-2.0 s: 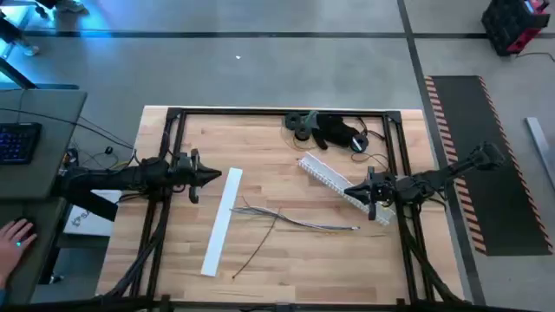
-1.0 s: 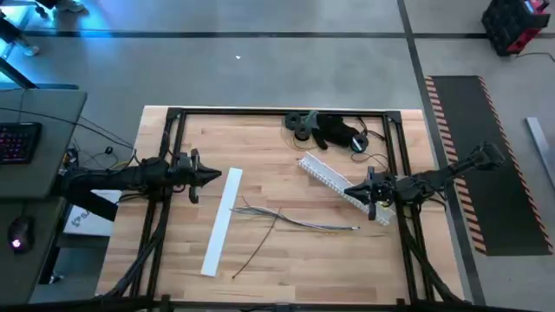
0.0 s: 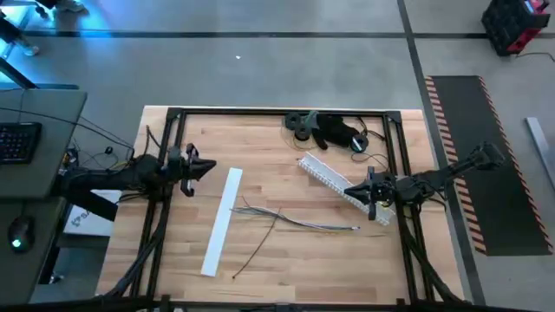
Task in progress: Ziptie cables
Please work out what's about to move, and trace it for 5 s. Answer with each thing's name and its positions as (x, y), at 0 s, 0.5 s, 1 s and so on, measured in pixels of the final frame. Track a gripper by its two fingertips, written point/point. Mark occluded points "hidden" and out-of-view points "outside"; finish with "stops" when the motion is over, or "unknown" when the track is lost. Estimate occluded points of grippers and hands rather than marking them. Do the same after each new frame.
grey multi-wire cable bundle: (293, 221) (293, 221) (293, 221) (293, 221) (293, 221) (295, 223) (301, 224) (305, 214) (299, 197) (303, 191) (307, 186)
left gripper: (216, 164)/(216, 162) (245, 168)/(245, 166) (320, 205)/(323, 192) (333, 215)/(335, 205) (345, 225)/(347, 217) (355, 234)/(357, 229) (358, 236)/(359, 233) (343, 207)/(343, 205) (317, 174)/(316, 171) (323, 171)/(322, 168) (329, 168)/(328, 165)
right gripper: (344, 191)/(344, 192) (344, 191)/(344, 192) (344, 191)/(344, 192) (344, 191)/(344, 192) (344, 191)/(344, 192) (344, 191)/(344, 192) (344, 191)/(344, 192) (344, 191)/(344, 192) (342, 190)/(342, 193) (334, 188)/(332, 198) (325, 186)/(321, 202)

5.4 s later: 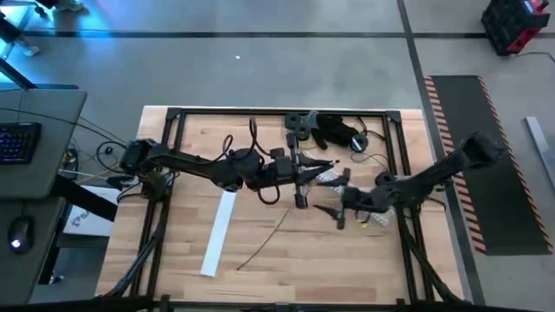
grey multi-wire cable bundle: (310, 182) (307, 192) (308, 203) (305, 214) (295, 233) (291, 237) stops
black zip tie: (267, 240) (267, 240) (267, 240) (267, 240) (267, 240) (266, 241) (266, 241) (266, 241) (266, 241) (268, 237) (268, 229)
left gripper: (334, 166)/(333, 162) (326, 180)/(325, 177) (297, 186)/(296, 182) (275, 188)/(273, 185) (262, 205)/(260, 201) (251, 224)/(249, 218) (232, 234)/(225, 225) (233, 261)/(221, 251) (241, 277)/(228, 271) (253, 277)/(245, 272) (270, 270)/(265, 268)
right gripper: (317, 184)/(313, 205) (306, 188)/(303, 199) (318, 203)/(316, 208) (322, 216)/(321, 220) (310, 235)/(310, 239) (306, 237)/(306, 241) (307, 237)/(307, 241) (304, 229)/(305, 244) (306, 234)/(308, 251) (313, 243)/(314, 261) (312, 237)/(313, 256)

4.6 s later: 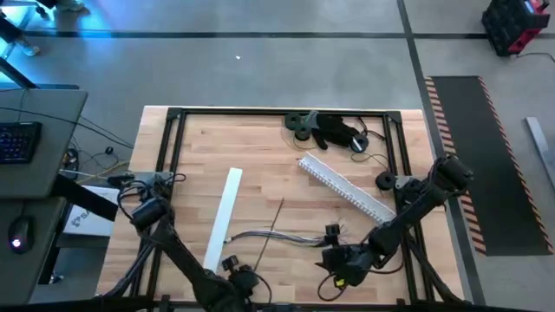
black zip tie: (269, 236) (268, 229) (268, 229) (268, 229) (268, 229) (270, 226) (281, 224) stops
left gripper: (255, 276)/(249, 272) (269, 271)/(264, 267) (268, 266)/(260, 256) (274, 226)/(269, 214) (264, 231)/(261, 216) (259, 229)/(254, 218) (261, 241)/(256, 230) (280, 257)/(277, 245) (290, 247)/(287, 236) (288, 246)/(287, 242) (286, 244)/(285, 242)
right gripper: (314, 245)/(315, 263) (311, 236)/(312, 254) (306, 234)/(306, 251) (304, 249)/(308, 266) (271, 262)/(281, 275) (263, 257)/(269, 266) (269, 258)/(271, 261) (285, 240)/(286, 243) stops

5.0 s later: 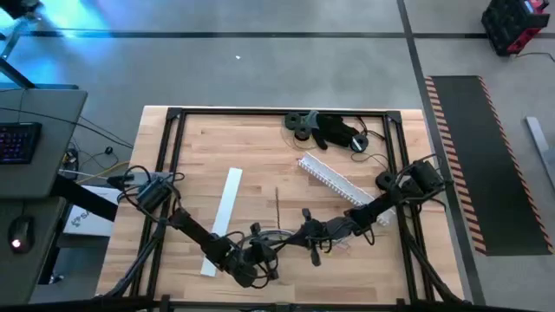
black zip tie: (279, 226) (278, 225) (278, 225) (278, 225) (278, 225) (278, 225) (280, 225) (286, 225) stops
right gripper: (285, 240)/(286, 243) (287, 201)/(285, 214) (277, 186)/(275, 198) (276, 186)/(274, 198) (274, 186)/(273, 197) (271, 185)/(272, 197) (269, 188)/(270, 199) (273, 198)/(276, 208) (278, 188)/(278, 199) (287, 183)/(285, 195) (304, 189)/(300, 198)

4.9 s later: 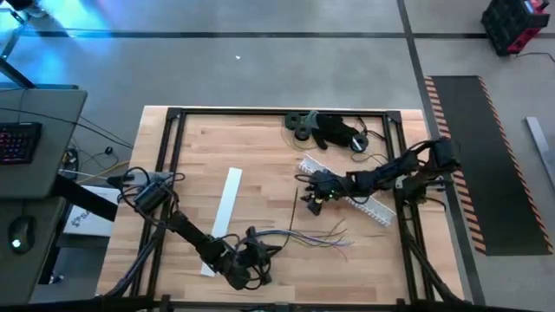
black zip tie: (290, 224) (290, 224) (290, 224) (290, 224) (290, 224) (290, 223) (290, 223) (290, 223) (293, 228) (295, 234) (303, 244)
white slotted cable duct: (346, 190) (343, 188) (340, 187) (338, 187) (337, 187) (343, 173) stops
left gripper: (284, 249)/(283, 246) (284, 248)/(283, 246) (284, 248)/(283, 245) (284, 248)/(283, 245) (284, 248)/(283, 245) (284, 245)/(284, 243) (284, 245)/(284, 243) (284, 245)/(284, 243) (288, 244)/(287, 241) (291, 242)/(290, 239) (296, 245)/(296, 243)
right gripper: (305, 189)/(301, 198) (300, 190)/(296, 196) (294, 191)/(291, 194) (292, 189)/(290, 192) (309, 206)/(308, 210) (308, 194)/(306, 198) (294, 191)/(292, 193) (289, 198)/(288, 200) (289, 205)/(289, 208) (290, 213)/(290, 216) (298, 224)/(299, 226)

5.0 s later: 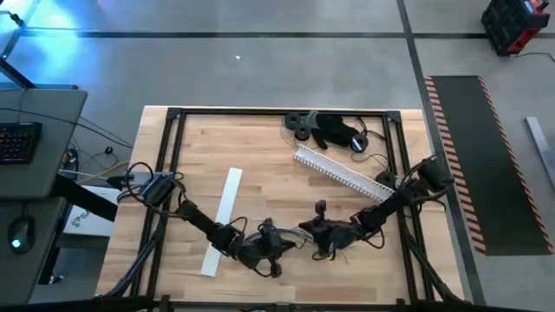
left gripper: (296, 245)/(296, 243) (298, 253)/(298, 250) (302, 256)/(302, 253) stops
right gripper: (298, 224)/(299, 226) (302, 229)/(303, 231) (301, 230)/(302, 233) (301, 231)/(302, 234) (301, 231)/(302, 234) (301, 231)/(302, 234) (300, 235)/(300, 238) stops

